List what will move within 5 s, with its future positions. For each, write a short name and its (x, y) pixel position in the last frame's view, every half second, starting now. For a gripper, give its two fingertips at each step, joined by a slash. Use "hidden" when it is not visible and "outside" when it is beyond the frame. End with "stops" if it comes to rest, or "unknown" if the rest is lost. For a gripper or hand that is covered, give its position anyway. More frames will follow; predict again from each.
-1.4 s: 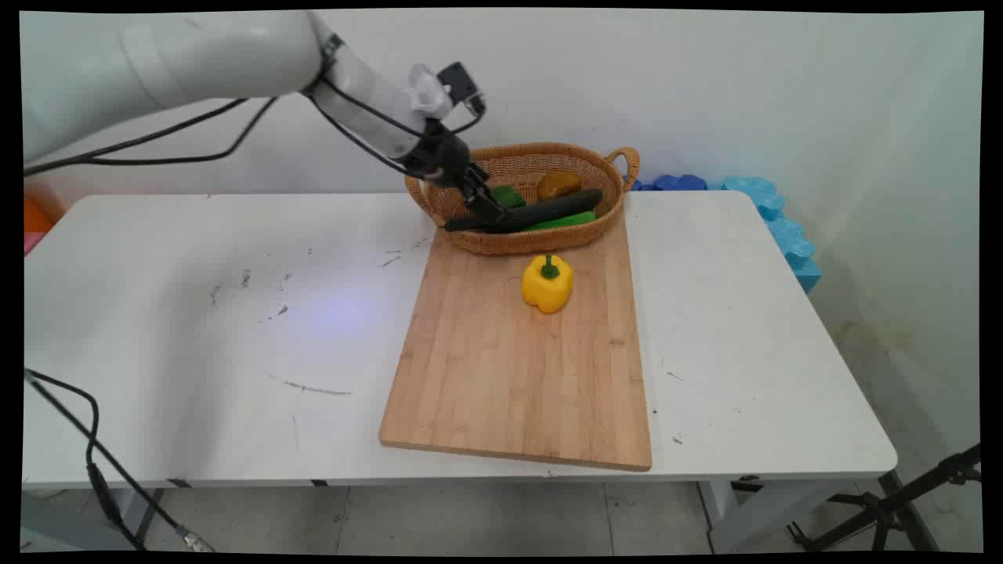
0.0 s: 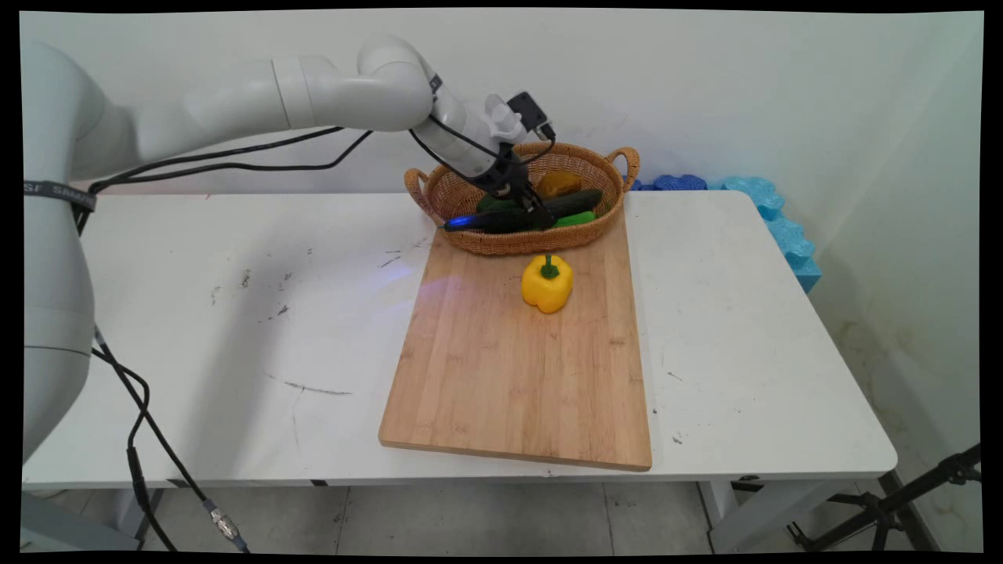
long dark green cucumber: (528, 215) (530, 213) (533, 208) (517, 204) (501, 199) (483, 208) (454, 274) (441, 338) (447, 373) (464, 395) (475, 409)
robot gripper: (541, 227)/(549, 211) (539, 224)/(543, 208) (544, 216)/(549, 202) (530, 213)/(537, 196) (517, 211)/(526, 190) (499, 221)/(511, 197) (469, 286)/(484, 262) (453, 348)/(473, 324) (458, 382)/(477, 360) (470, 405)/(490, 382) (478, 418)/(498, 395)

